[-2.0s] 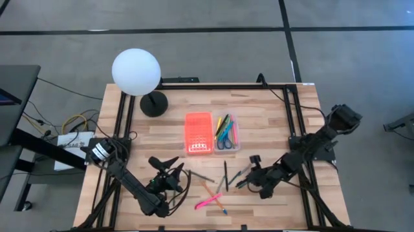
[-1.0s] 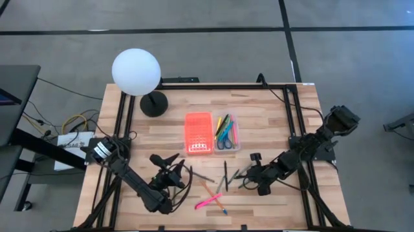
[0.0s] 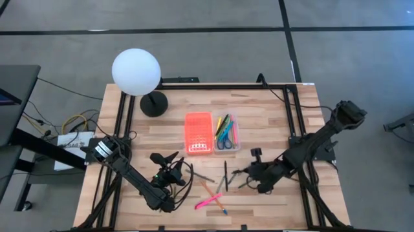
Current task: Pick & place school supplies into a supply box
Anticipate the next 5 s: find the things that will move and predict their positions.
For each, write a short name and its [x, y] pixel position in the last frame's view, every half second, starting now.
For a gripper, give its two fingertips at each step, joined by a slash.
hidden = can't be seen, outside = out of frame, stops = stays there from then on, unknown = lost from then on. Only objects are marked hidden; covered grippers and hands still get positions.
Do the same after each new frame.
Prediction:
slim black pen: [246, 170] [235, 145] [225, 131] [225, 131] [234, 131] stops
robot's left gripper: [178, 152]/[183, 157] [179, 152]/[183, 157] [180, 153]/[185, 158] [181, 153]/[186, 158] [183, 152]/[187, 158] [219, 168]/[221, 175] [208, 178]/[207, 185] [198, 168]/[198, 173] [199, 171]/[198, 176] [199, 171]/[198, 176] [198, 171]/[198, 172]
robot's right gripper: [244, 170]/[244, 170] [230, 145]/[230, 144] [224, 131]/[224, 131] [224, 131]/[225, 129] [224, 132]/[226, 129] [235, 144]/[235, 141] [253, 165]/[253, 162] [258, 172]/[258, 168] stops

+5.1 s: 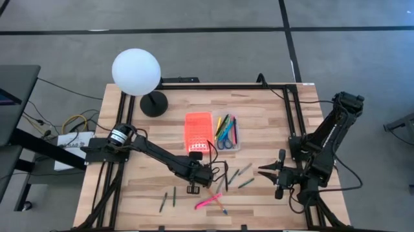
robot's left gripper: [199, 170]/[199, 170] [204, 164]/[204, 165] [213, 156]/[213, 157] [221, 139]/[221, 139] [226, 124]/[227, 124] [225, 124]/[226, 124] [225, 125]/[228, 129] [217, 150]/[218, 156] [190, 174]/[190, 180] [183, 184]/[185, 190] [183, 184]/[185, 191]
robot's right gripper: [258, 172]/[258, 168] [258, 172]/[258, 168] [258, 171]/[258, 168] [258, 171]/[258, 168] [258, 172]/[258, 168] [258, 172]/[258, 169] [258, 172]/[258, 169] [255, 172]/[255, 169] [248, 168]/[248, 165] [245, 175]/[245, 171] [229, 172]/[230, 169]

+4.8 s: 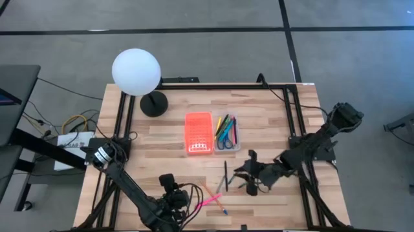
robot's right gripper: [233, 174]/[233, 171] [224, 171]/[225, 169] [224, 168]/[226, 166] [226, 171]/[227, 168] [225, 173]/[226, 170] [224, 173]/[227, 166] [223, 171]/[228, 164] stops

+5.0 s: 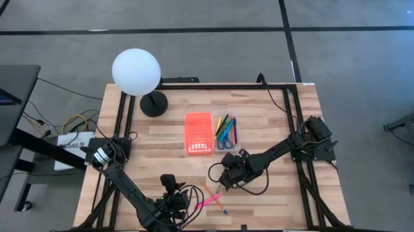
dark green crayon: [246, 183] [246, 183] [246, 183] [246, 183] [247, 184] [249, 184] [255, 184] [262, 184] [266, 184] [269, 184] [271, 184]
robot's right gripper: [224, 169]/[229, 163] [225, 171]/[229, 165] [229, 172]/[232, 168] [231, 175]/[234, 170] [233, 177]/[236, 173] [235, 177]/[236, 174] [234, 174]/[234, 174] [232, 174]/[232, 173] [230, 173]/[231, 173] [226, 146]/[227, 146] [221, 125]/[221, 125]

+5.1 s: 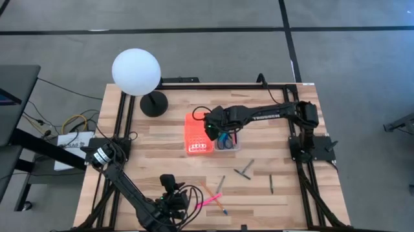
olive green crayon: hidden hidden hidden hidden hidden [174, 197] [179, 197] [184, 197] [190, 197] [194, 197] [195, 197]
robot's left gripper: [185, 183]/[187, 189] [185, 183]/[187, 189] [185, 183]/[187, 189] [186, 181]/[188, 187] [182, 185]/[185, 191] [161, 190]/[166, 194] [160, 194]/[165, 198] [156, 193]/[161, 197] [163, 194]/[167, 198] [162, 197]/[166, 201] [164, 199]/[166, 203]
robot's right gripper: [221, 125]/[221, 125] [221, 123]/[223, 122] [220, 129]/[223, 126] [228, 150]/[229, 146] [245, 183]/[246, 179] [254, 184]/[255, 179] [255, 185]/[257, 181] [252, 181]/[254, 177] [252, 181]/[253, 177] [250, 179]/[252, 175] [248, 176]/[250, 172]

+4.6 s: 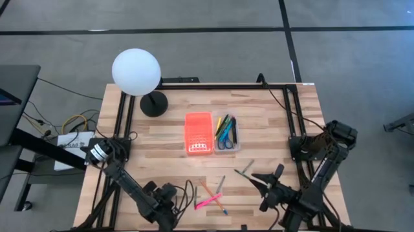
robot's left gripper: [161, 198]/[165, 203] [164, 200]/[166, 202] [168, 199]/[169, 200] [171, 194]/[171, 195] [182, 180]/[182, 180] [204, 151]/[204, 151] [222, 134]/[223, 134] [222, 122]/[222, 122] [222, 120]/[223, 120] [221, 121]/[225, 125] [210, 136]/[211, 142]

